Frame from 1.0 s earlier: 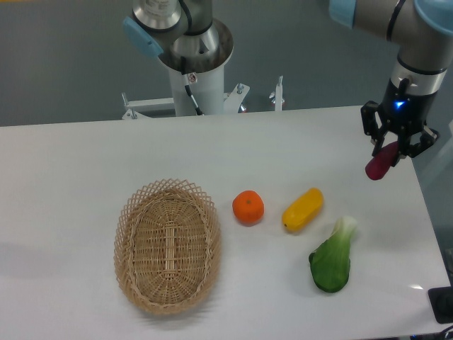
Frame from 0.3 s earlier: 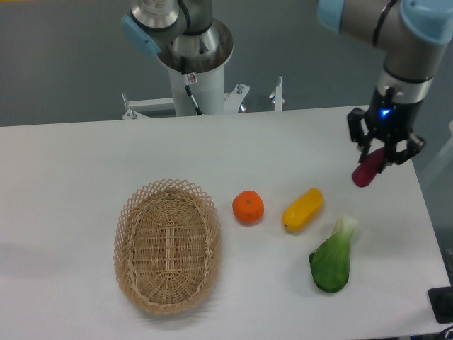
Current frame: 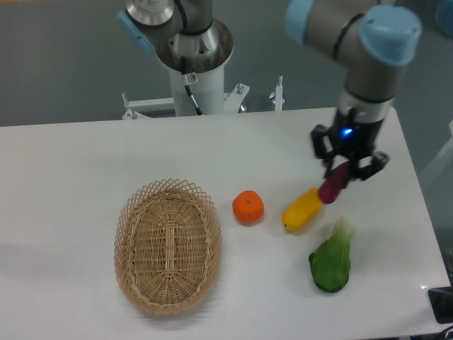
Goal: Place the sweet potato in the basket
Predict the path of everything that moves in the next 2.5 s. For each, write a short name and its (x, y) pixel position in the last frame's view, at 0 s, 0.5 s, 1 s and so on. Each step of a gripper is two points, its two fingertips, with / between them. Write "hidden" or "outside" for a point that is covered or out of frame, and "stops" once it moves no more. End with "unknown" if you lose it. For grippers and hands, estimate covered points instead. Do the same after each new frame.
purple sweet potato: (335, 182) (266, 208) (196, 233) (166, 242) stops
gripper: (344, 183)/(333, 177) (263, 211)/(252, 206) (188, 237)/(178, 233) (172, 243)/(163, 238) (171, 240)/(161, 235) (184, 252)/(152, 234)

